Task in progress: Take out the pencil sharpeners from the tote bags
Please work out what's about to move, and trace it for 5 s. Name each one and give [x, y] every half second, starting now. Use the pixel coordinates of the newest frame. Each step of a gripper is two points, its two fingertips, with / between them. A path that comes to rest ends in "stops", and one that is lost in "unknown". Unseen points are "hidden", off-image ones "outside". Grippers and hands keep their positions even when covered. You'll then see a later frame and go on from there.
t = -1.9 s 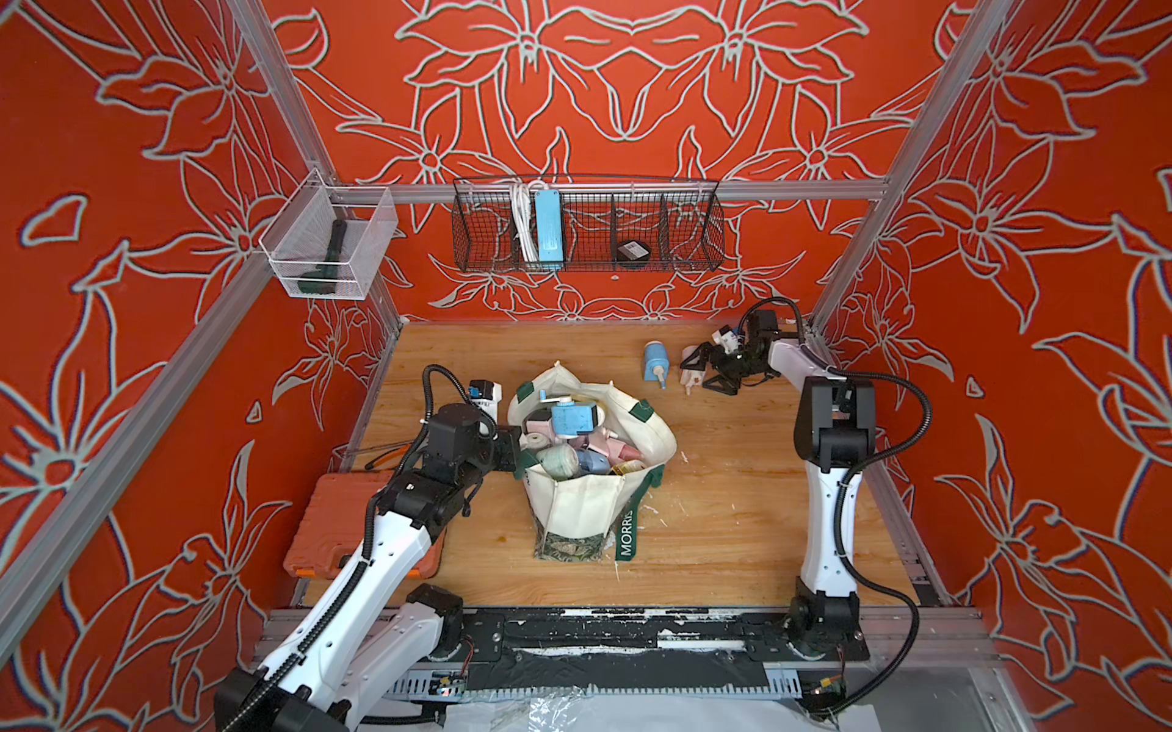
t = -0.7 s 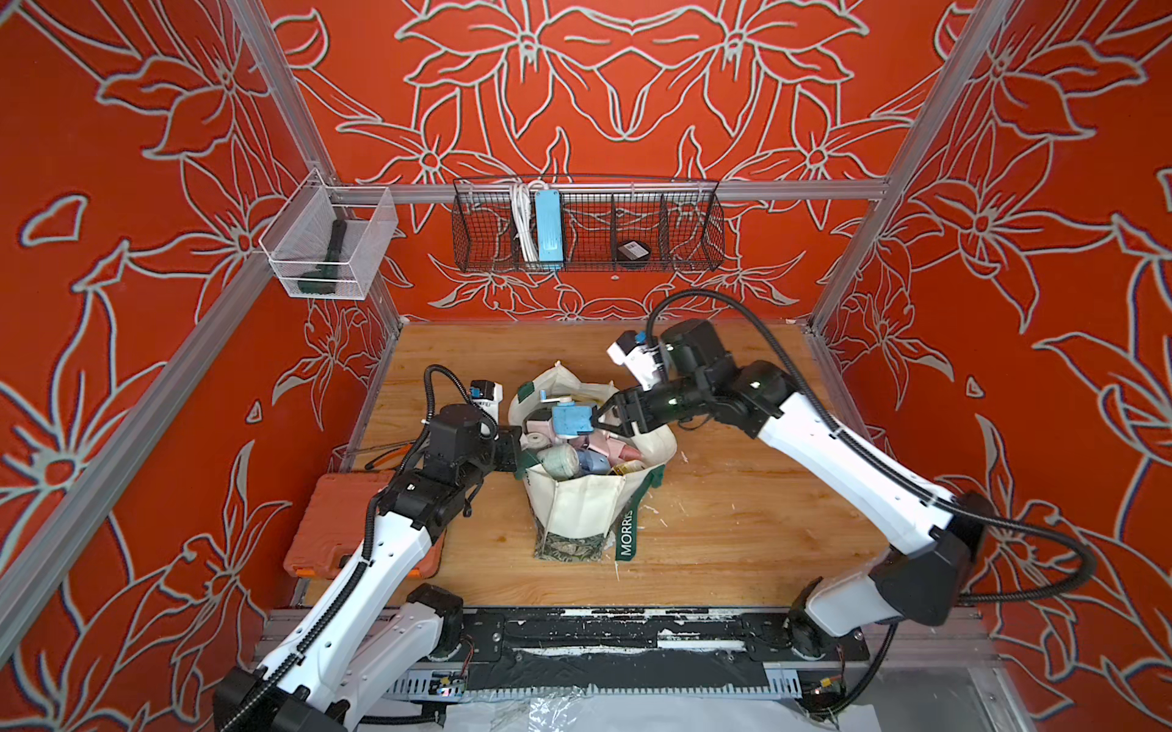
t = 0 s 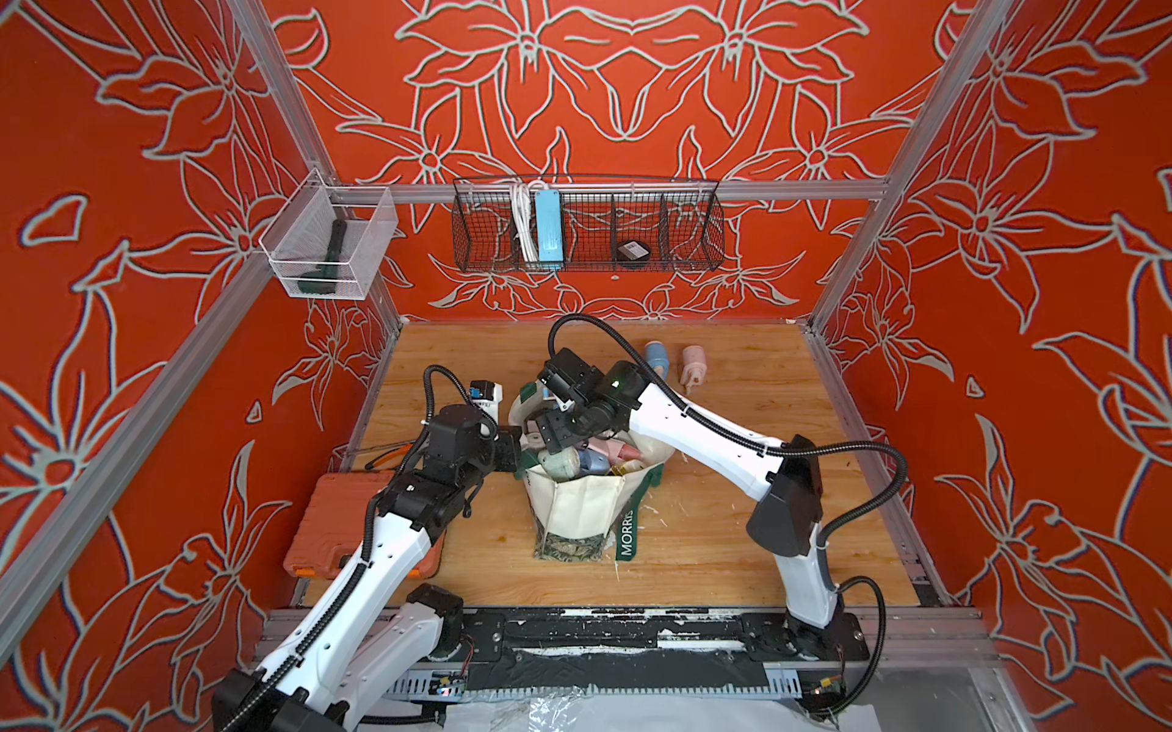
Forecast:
light blue boxy pencil sharpener: hidden hidden [575, 406] [591, 397] [596, 393] [595, 414] hidden hidden hidden [649, 375] [714, 350]
robot's right gripper: [548, 438]/[586, 421] [550, 427]/[593, 410] [582, 410]/[622, 396] [574, 410]/[613, 397] [575, 409]/[607, 404] [573, 427]/[600, 424] [582, 457]/[619, 434] [593, 456]/[629, 425] [588, 446]/[623, 418] [629, 386]/[668, 375] [719, 337]/[746, 358]

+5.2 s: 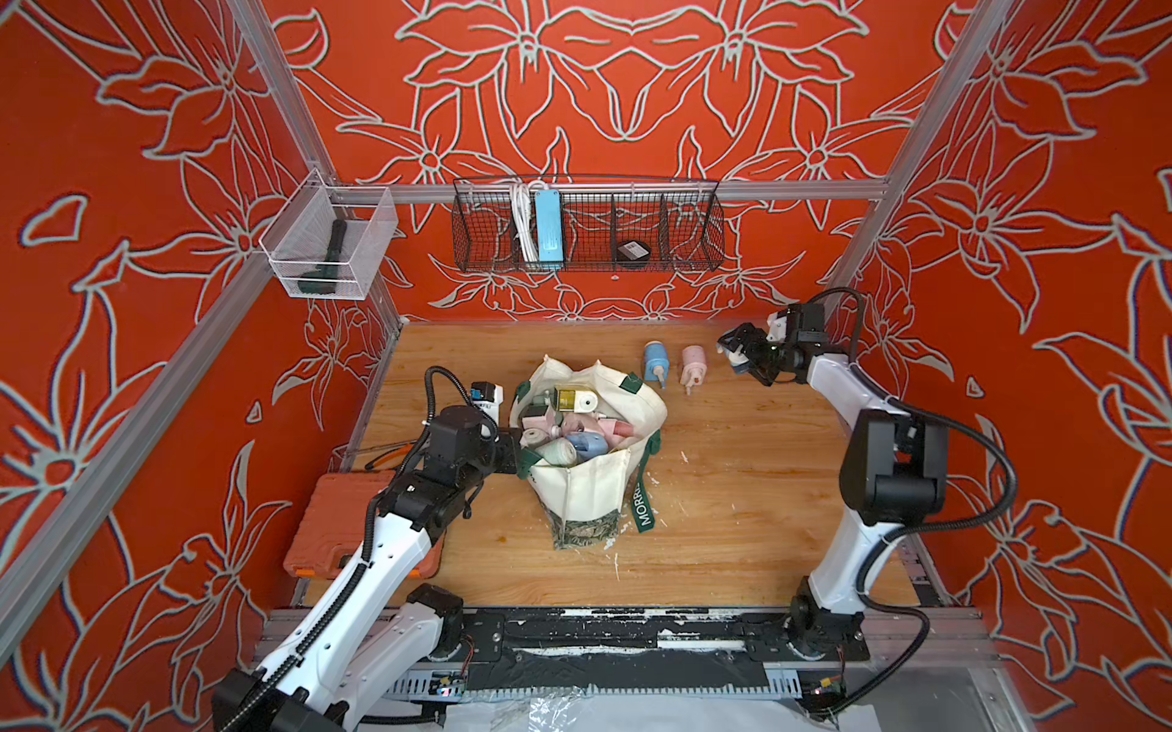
cream tote bag with green straps: [588, 454] [588, 454] [588, 454] [588, 454] [588, 454] [588, 454] [584, 455] [549, 471] [540, 475] stops
pale green pencil sharpener: [559, 452] [559, 452] [559, 452] [559, 452] [559, 452] [559, 452] [557, 453] [542, 471] [576, 501] [592, 507] hidden
periwinkle blue pencil sharpener: [586, 445] [586, 445] [586, 445] [586, 445] [586, 445] [586, 445] [584, 447] [554, 483] [539, 483] stops
yellow pencil sharpener: hidden hidden hidden hidden hidden hidden hidden [573, 510] [551, 528] stops
robot's left gripper: [522, 428]/[522, 428] [522, 428]/[522, 428] [522, 428]/[522, 428] [522, 429]/[522, 429] [522, 429]/[522, 429] [523, 429]/[523, 429] [521, 428]/[521, 428] [516, 397]/[516, 397] stops
robot's right gripper: [719, 340]/[742, 364] [702, 342]/[717, 368] [698, 349]/[711, 375] [696, 352]/[715, 378] [700, 366]/[721, 391] [661, 364]/[681, 370] [612, 433]/[635, 427] [577, 478]/[600, 468] [573, 474]/[598, 458] [583, 493]/[612, 475] [569, 519]/[601, 505]

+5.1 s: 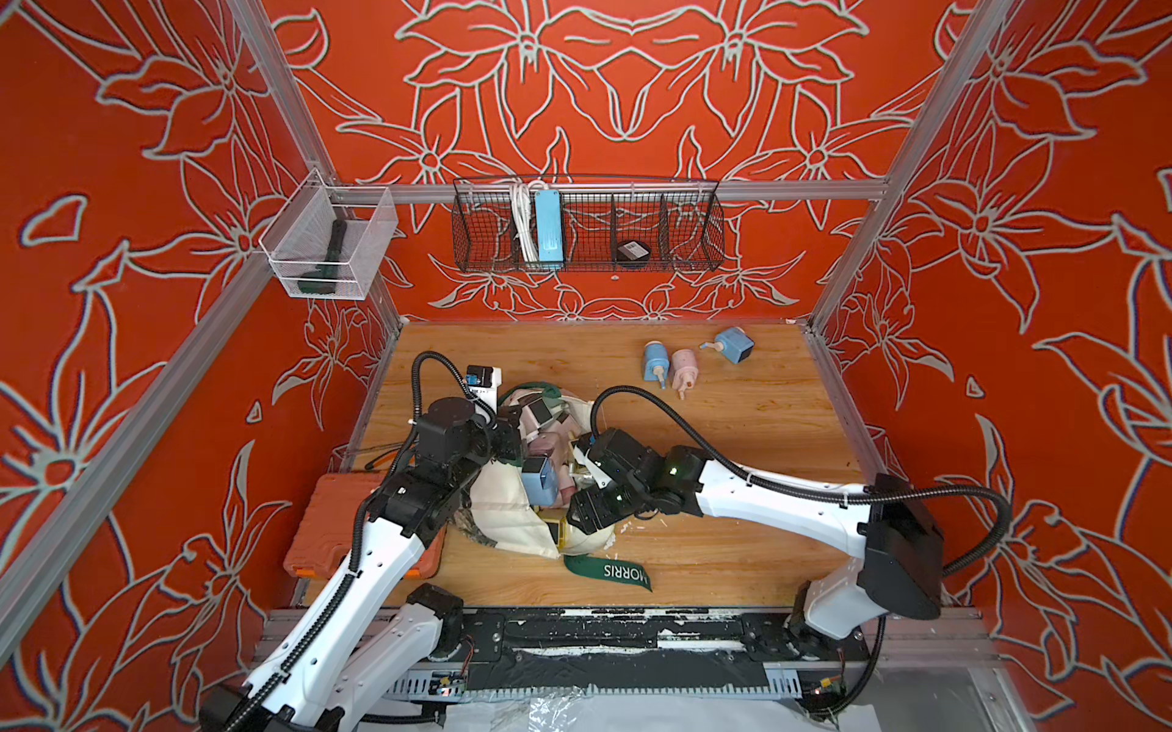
robot's right gripper: [570, 517]/[601, 503] [584, 513]/[612, 501] [582, 510]/[614, 499] [576, 517]/[609, 507] [578, 513]/[603, 503] [595, 472]/[618, 457] [702, 394]/[729, 398] [709, 369]/[733, 375] [700, 366]/[723, 368] [697, 366]/[726, 368] [702, 357]/[740, 362]

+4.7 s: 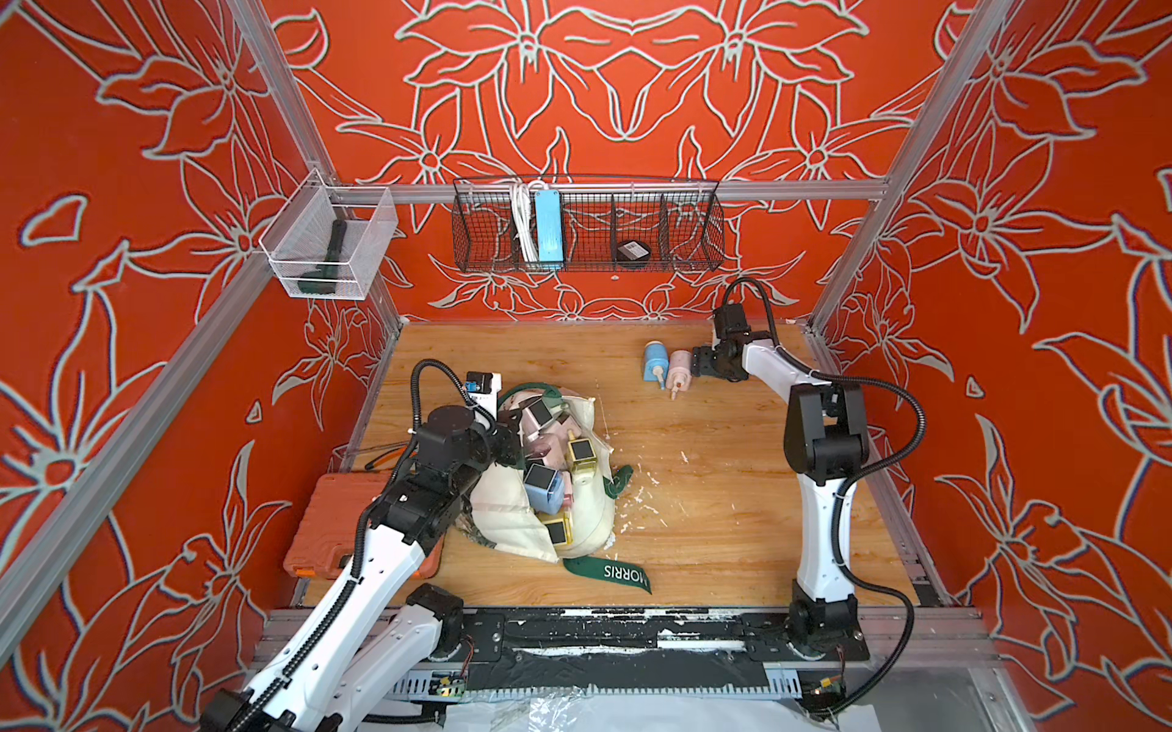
periwinkle blue pencil sharpener: [544, 487] [544, 487] [544, 487] [544, 487] [544, 487] [544, 487] [544, 487] [546, 485] [552, 481] [570, 468] [635, 413]
robot's right gripper: [696, 367]/[729, 369] [713, 351]/[752, 358] [689, 392]/[725, 395] [695, 406]/[727, 409] [721, 407]/[756, 412] [667, 436]/[688, 431] [579, 523]/[599, 497] [538, 511]/[559, 482] [532, 502]/[546, 481] [564, 484]/[578, 461] [639, 411]/[661, 398]

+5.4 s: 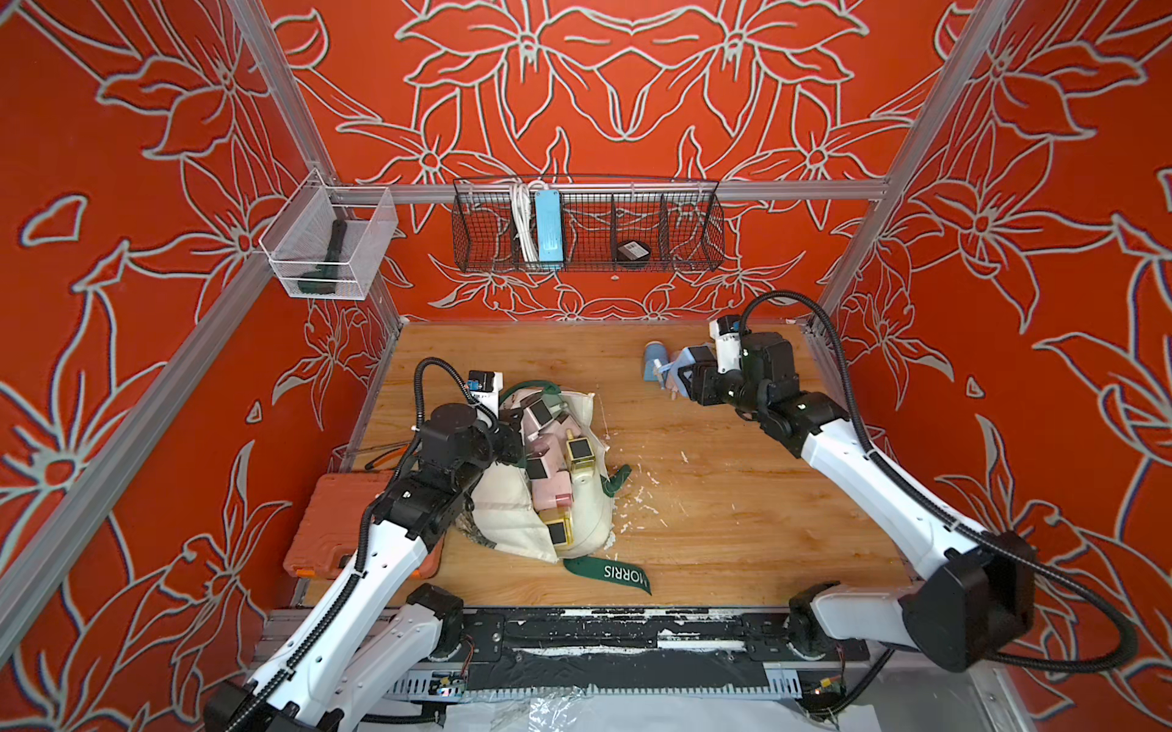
periwinkle blue pencil sharpener: [681, 371] [693, 373] [695, 376] [694, 378] [703, 370] [718, 359] [713, 369] stops
robot's right gripper: [679, 372]/[703, 370] [686, 373]/[710, 376] [682, 374]/[705, 377] [684, 376]/[707, 378] [686, 357]/[709, 358] [710, 365]/[733, 370] [700, 364]/[722, 369] [699, 353]/[728, 361] [682, 365]/[706, 369] [586, 478]/[605, 463] [556, 532]/[578, 498]

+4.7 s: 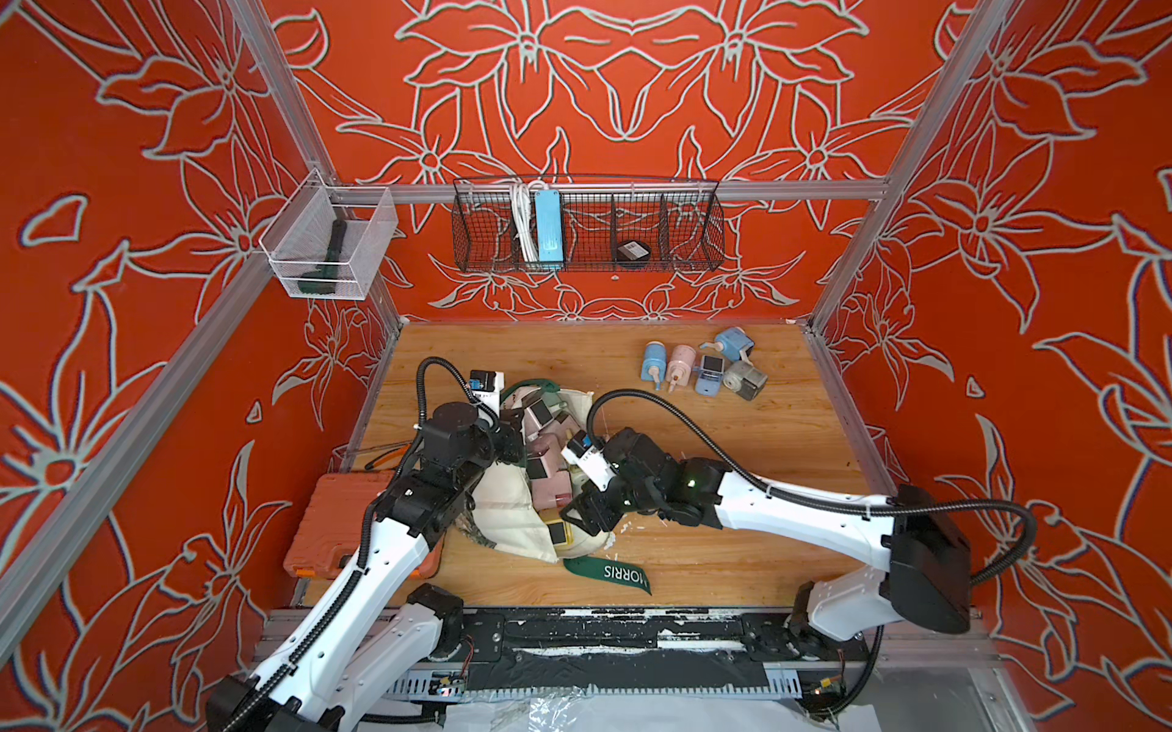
yellow pencil sharpener: [557, 529] hidden hidden hidden hidden hidden [572, 505] [576, 512] stops
robot's right gripper: [561, 515]/[582, 491] [546, 534]/[570, 499] [539, 537]/[564, 503] [533, 534]/[555, 505] [535, 528]/[557, 503] [550, 502]/[574, 485] [559, 484]/[586, 472] [560, 478]/[593, 466] [565, 488]/[589, 458] [568, 520]/[581, 476] [570, 538]/[576, 495]

